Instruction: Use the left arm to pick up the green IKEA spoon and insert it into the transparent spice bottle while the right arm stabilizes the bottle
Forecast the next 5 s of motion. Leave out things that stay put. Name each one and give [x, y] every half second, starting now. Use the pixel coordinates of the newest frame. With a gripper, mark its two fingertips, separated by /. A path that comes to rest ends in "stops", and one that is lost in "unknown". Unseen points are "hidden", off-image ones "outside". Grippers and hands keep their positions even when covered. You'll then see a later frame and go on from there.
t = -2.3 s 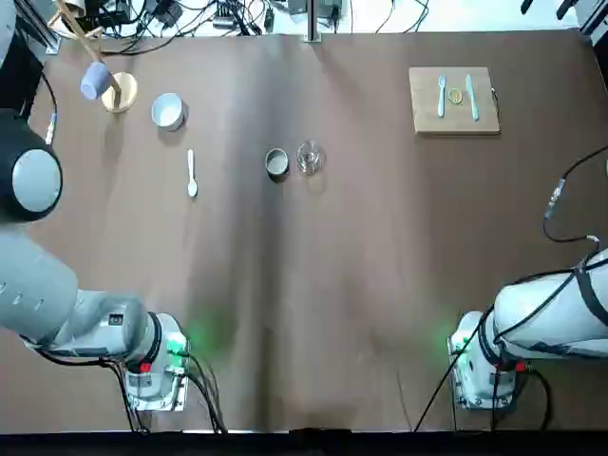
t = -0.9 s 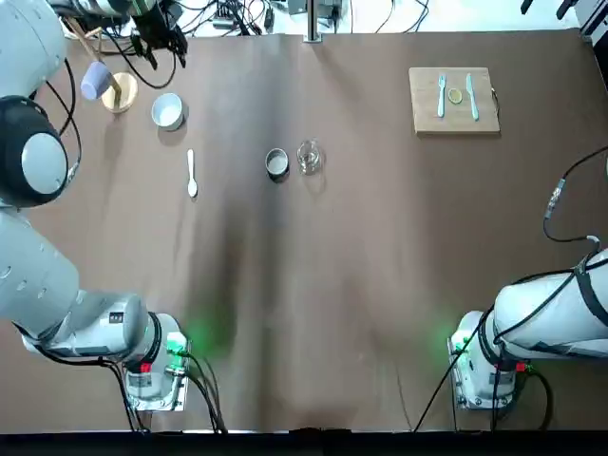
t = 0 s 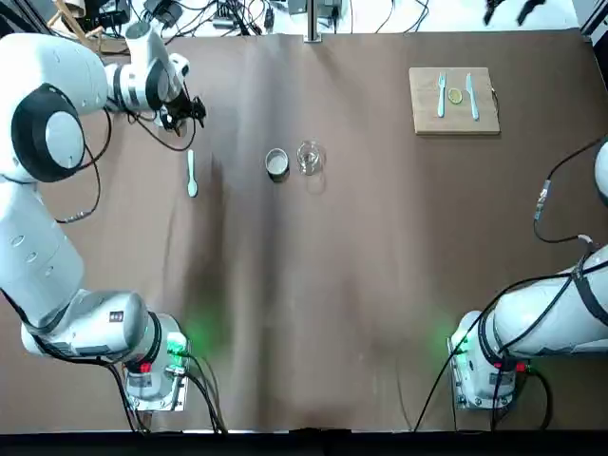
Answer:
pale green spoon: [192, 174] [192, 174] [192, 174] [192, 174] [192, 174] [195, 160] [201, 136] [206, 112] [212, 99] [219, 91] [228, 84]
left gripper: [179, 134]/[203, 126] [180, 158]/[202, 150] [182, 162]/[202, 155] [184, 161]/[198, 156] [186, 160]/[194, 157] [191, 145]/[197, 143] [198, 121]/[204, 119] [204, 97]/[211, 95] [212, 83]/[218, 81] [221, 74]/[227, 73] [231, 65]/[236, 64]
right gripper: [485, 24]/[520, 24] [424, 57]/[452, 51] [411, 69]/[435, 58] [403, 82]/[418, 73] [394, 94]/[401, 89] [379, 107]/[383, 109] [360, 122]/[364, 132] [342, 136]/[345, 155] [332, 141]/[336, 164] [328, 141]/[330, 166] [322, 143]/[325, 169]

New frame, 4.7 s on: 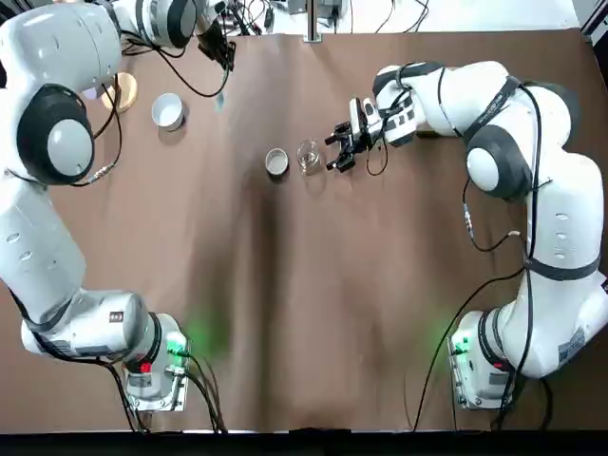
pale green spoon: [222, 87] [233, 80] [244, 73] [258, 70] [274, 69] [290, 69] [303, 103] [302, 124] [301, 135] [300, 140] [299, 145]
left gripper: [225, 69]/[231, 68] [235, 61]/[241, 59] [246, 53]/[251, 50] [259, 51]/[264, 47] [275, 53]/[278, 48] [290, 56]/[292, 49] [301, 92]/[303, 85] [300, 115]/[302, 108] [299, 124]/[301, 118] [298, 130]/[300, 123] [297, 135]/[299, 129]
right gripper: [326, 142]/[328, 167] [319, 144]/[323, 171] [313, 147]/[318, 175] [308, 149]/[314, 177] [305, 151]/[310, 178] [301, 153]/[307, 179] stops

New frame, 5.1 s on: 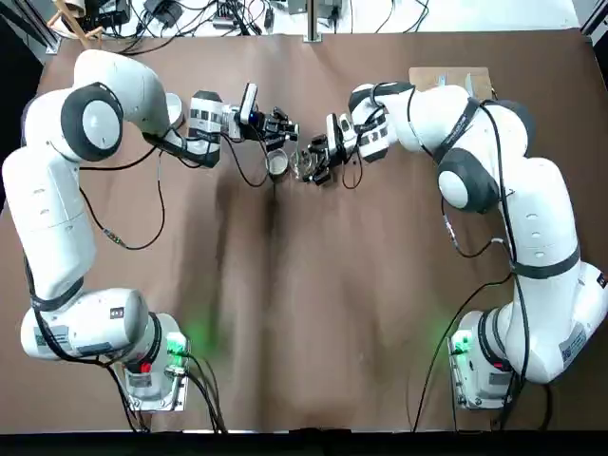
pale green spoon: [298, 146] [300, 151] [307, 162] [310, 152] stops
left gripper: [296, 137]/[298, 130] [295, 140]/[298, 125] [289, 141]/[295, 111] [264, 108]/[272, 85] [243, 90]/[248, 75] [220, 74]/[223, 70] [200, 62]/[206, 58] [162, 39]/[189, 44] outside outside outside
right gripper: [300, 154]/[306, 180] [300, 154]/[306, 180] [300, 154]/[306, 180] [305, 147]/[309, 174] [315, 144]/[319, 170] [342, 134]/[345, 151] [391, 89]/[391, 100] [434, 57]/[436, 61] [457, 41]/[471, 43] [479, 25]/[504, 26] [498, 17]/[533, 17]

